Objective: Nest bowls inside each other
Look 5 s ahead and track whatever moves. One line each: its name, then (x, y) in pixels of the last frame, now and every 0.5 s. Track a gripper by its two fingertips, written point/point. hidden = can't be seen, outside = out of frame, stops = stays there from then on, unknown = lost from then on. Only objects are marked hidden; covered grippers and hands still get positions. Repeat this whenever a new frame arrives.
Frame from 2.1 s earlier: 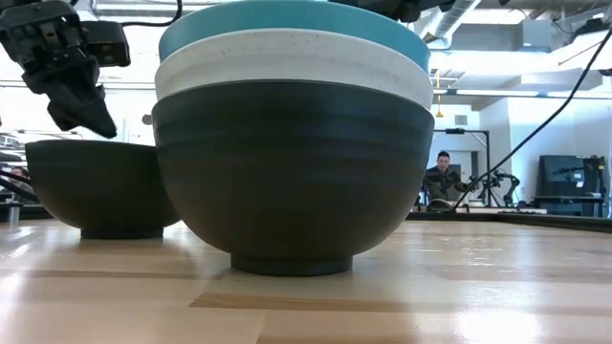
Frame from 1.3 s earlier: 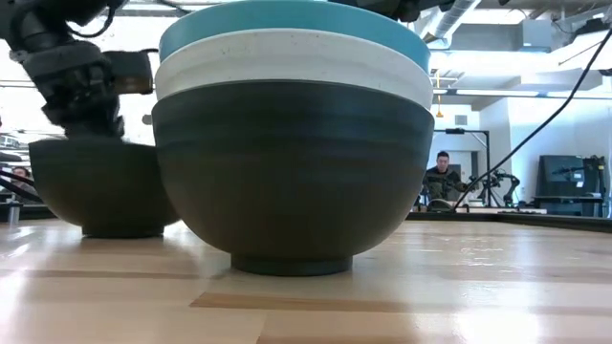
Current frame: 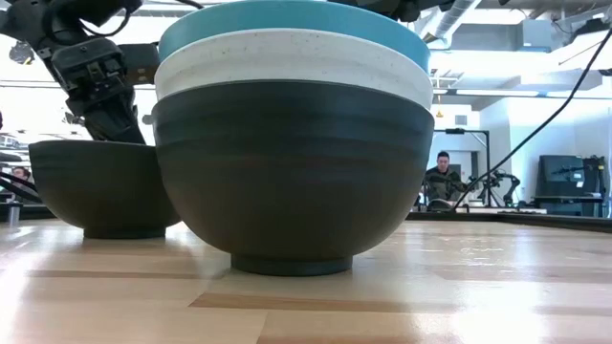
black bowl: (115, 189) (117, 186) (118, 190) (118, 190) (118, 190) (114, 190) (115, 160) (170, 45) (184, 26) (252, 6) (306, 2)
left gripper: (145, 170)/(126, 172) (127, 166)/(113, 166) (132, 162)/(104, 156) (129, 156)/(96, 144) (122, 160)/(104, 155) (119, 166)/(101, 163) (135, 142)/(126, 142) (175, 17)/(165, 17) outside outside outside
right gripper: (327, 21)/(333, 25) (327, 21)/(333, 25) (327, 21)/(333, 25) (327, 21)/(333, 25) (327, 21)/(333, 25) (327, 21)/(333, 25) (328, 21)/(334, 25) (338, 21)/(344, 25) (367, 27)/(373, 30) (402, 39)/(407, 43) (428, 42)/(432, 47)

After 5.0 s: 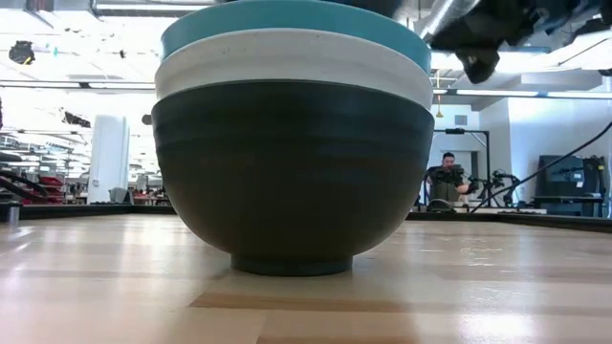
light blue bowl: (295, 108) (295, 108) (295, 108) (294, 108) (292, 109) (291, 109) (300, 99) stops
black bowl: (306, 2) (277, 6) (289, 15) (289, 32) (289, 50) (289, 67) (303, 62) stops
right gripper: (428, 42)/(432, 47) (425, 33)/(427, 38) (422, 24)/(425, 29) (422, 24)/(425, 29) (422, 24)/(425, 29) (422, 24)/(425, 29) (422, 24)/(425, 29) (422, 24)/(425, 29) (422, 24)/(425, 29) (426, 34)/(429, 38) (431, 43)/(434, 48)

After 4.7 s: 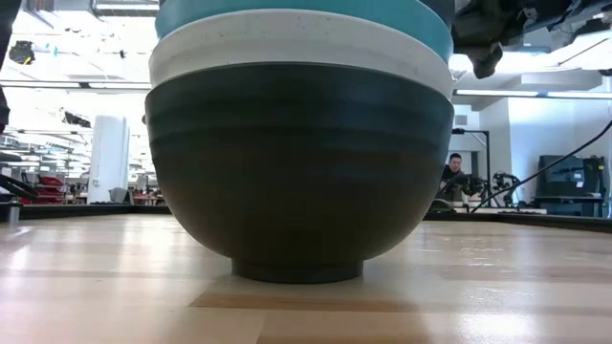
right gripper: (429, 40)/(432, 45) (432, 46)/(435, 50) (434, 49)/(437, 54) (432, 62)/(435, 67) (429, 71)/(432, 76) (428, 71)/(431, 76) (426, 72)/(429, 76) (426, 74)/(428, 78) (426, 75)/(428, 79) (422, 77)/(425, 83) (420, 81)/(422, 86)

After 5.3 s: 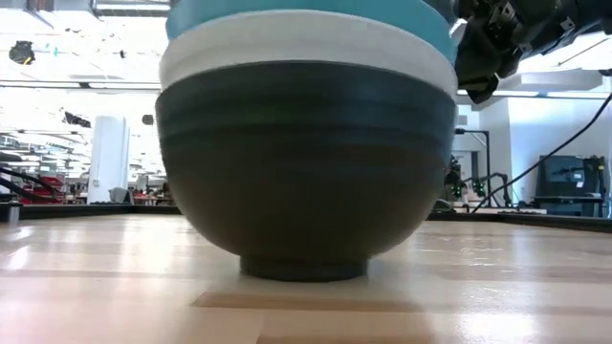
black bowl: (306, 171) (292, 176) (286, 181) (291, 185) (296, 189) stops
white speckled bowl: (308, 127) (294, 137) (288, 146) (293, 155) (297, 164) (298, 171) stops
light blue bowl: (311, 96) (297, 106) (290, 116) (294, 128) (298, 140) (299, 149) stops
black bowl: (314, 56) (299, 67) (292, 78) (297, 91) (300, 107) (301, 121) stops
green bowl: hidden hidden hidden hidden (303, 77) (302, 97) stops
left gripper: outside outside outside outside (323, 13)/(299, 21) (331, 45)/(302, 50) outside outside outside outside outside

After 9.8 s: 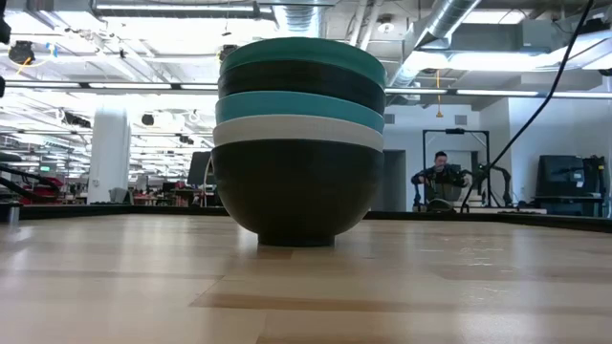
green bowl: hidden hidden (5, 29) (58, 24) (158, 14) (258, 4) (291, 9) (283, 22) (286, 19) (289, 42) (298, 56)
left gripper: outside outside outside outside outside (260, 11)/(247, 21) (283, 17)/(270, 26) (285, 26)/(273, 34) (289, 24)/(277, 32) (292, 43)/(281, 50) (305, 51)/(292, 59)
right gripper: outside outside outside outside outside outside (414, 8)/(418, 12) (418, 20)/(421, 26) stops

